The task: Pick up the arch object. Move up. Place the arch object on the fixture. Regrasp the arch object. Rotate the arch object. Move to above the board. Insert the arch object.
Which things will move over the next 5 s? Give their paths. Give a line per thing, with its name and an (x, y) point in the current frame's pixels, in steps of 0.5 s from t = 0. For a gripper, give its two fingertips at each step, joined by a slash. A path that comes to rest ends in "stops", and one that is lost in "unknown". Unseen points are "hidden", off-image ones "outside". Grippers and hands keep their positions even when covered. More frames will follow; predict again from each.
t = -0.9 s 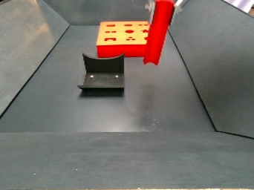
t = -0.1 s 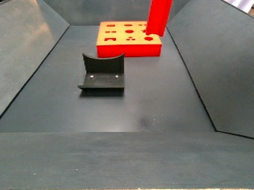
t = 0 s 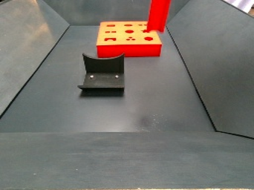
red arch peg: (160, 10) (155, 5) hidden hidden (130, 2) (126, 5) (119, 10) (110, 15) (106, 17) (108, 18) (110, 21)
gripper: outside outside outside outside outside outside outside (103, 3)/(115, 3) (99, 8)/(111, 7) (100, 8)/(112, 8) (104, 9)/(116, 9)

